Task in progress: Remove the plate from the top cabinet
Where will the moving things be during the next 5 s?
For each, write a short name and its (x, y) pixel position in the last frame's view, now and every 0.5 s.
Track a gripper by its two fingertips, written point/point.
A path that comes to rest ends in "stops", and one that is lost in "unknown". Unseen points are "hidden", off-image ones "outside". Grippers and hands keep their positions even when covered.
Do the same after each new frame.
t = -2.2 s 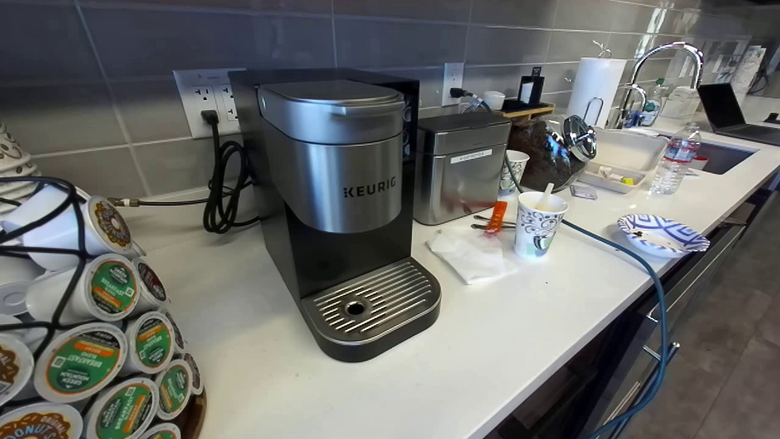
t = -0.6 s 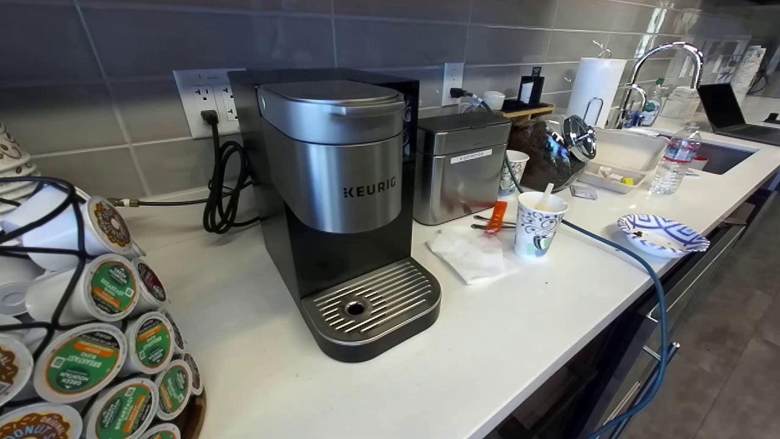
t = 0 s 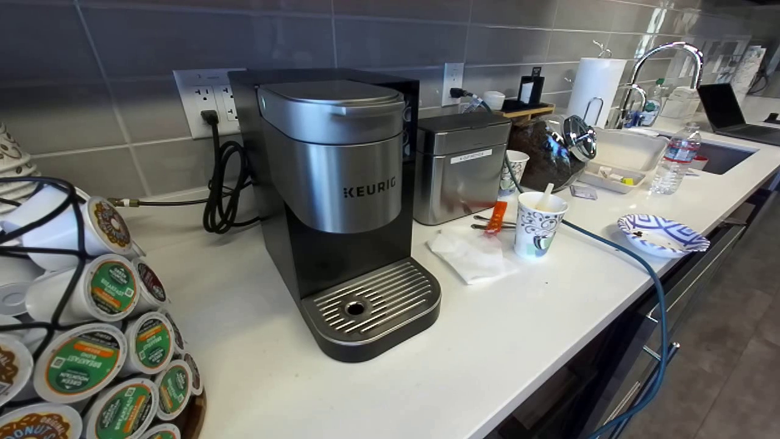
blue and white patterned paper plate: hidden hidden hidden hidden hidden (697, 95) (712, 153) (719, 163) (705, 161) (708, 183) (701, 188)
black robot gripper: outside outside outside outside outside (737, 83)/(742, 87) (752, 142)/(756, 145) (757, 156)/(761, 160) (737, 159)/(741, 163) (741, 180)/(745, 183) (734, 186)/(738, 189)

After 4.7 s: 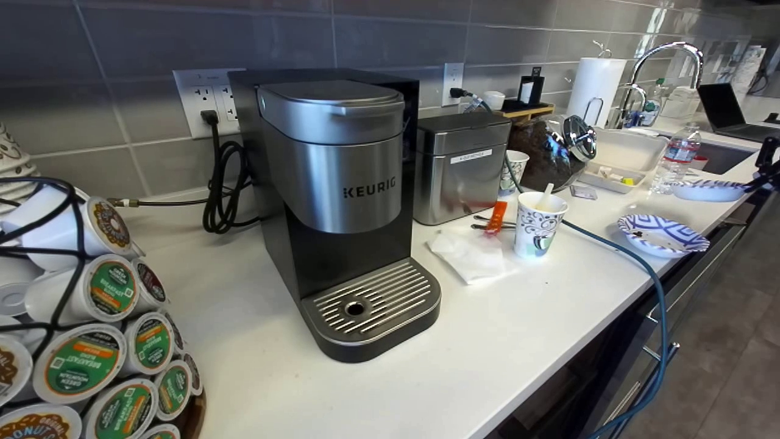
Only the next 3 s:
blue and white patterned paper plate: (709, 190) (697, 187) (685, 184) (672, 189) (662, 197) stops
black robot gripper: (742, 187)/(746, 190) (730, 185)/(733, 189) (717, 184)/(721, 188) (702, 189)/(706, 193) (685, 201)/(692, 207) (676, 204)/(694, 222) (676, 198)/(704, 224)

